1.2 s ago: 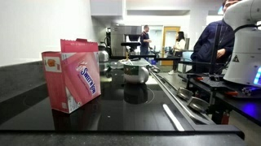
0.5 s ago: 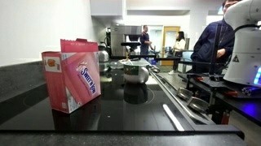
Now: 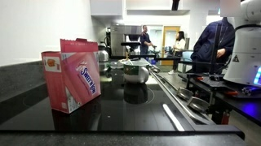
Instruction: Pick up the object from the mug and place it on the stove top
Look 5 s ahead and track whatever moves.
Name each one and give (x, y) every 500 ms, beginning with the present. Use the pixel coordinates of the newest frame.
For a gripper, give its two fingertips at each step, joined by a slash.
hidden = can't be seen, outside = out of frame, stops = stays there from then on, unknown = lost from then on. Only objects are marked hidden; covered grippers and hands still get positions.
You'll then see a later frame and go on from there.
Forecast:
green-capped marker: (135, 70) (135, 70) (135, 70) (135, 70) (135, 70) (135, 70) (136, 69) (139, 62) (142, 44) (130, 43) (120, 43)
gripper: (174, 10)/outside (159, 38)/(154, 35) (150, 52)/(145, 52) (142, 62)/(137, 63) (138, 64)/(133, 65) (140, 70)/(136, 72) (138, 73)/(137, 74) (140, 66)/(138, 67) (145, 46)/(143, 45) (132, 45)/(129, 44) (120, 46)/(117, 44)

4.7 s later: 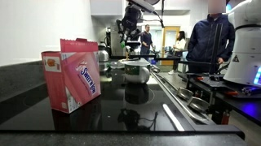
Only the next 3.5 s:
green-capped marker: (125, 42) (116, 47) (110, 58) (107, 65) (106, 69) (106, 72) (106, 74) (106, 74)
gripper: (125, 44)/(121, 43) (116, 50)/(113, 48) (112, 62)/(109, 60) (107, 67)/(104, 66) (109, 68)/(101, 64) (115, 60)/(102, 54) (123, 48)/(109, 43) unknown

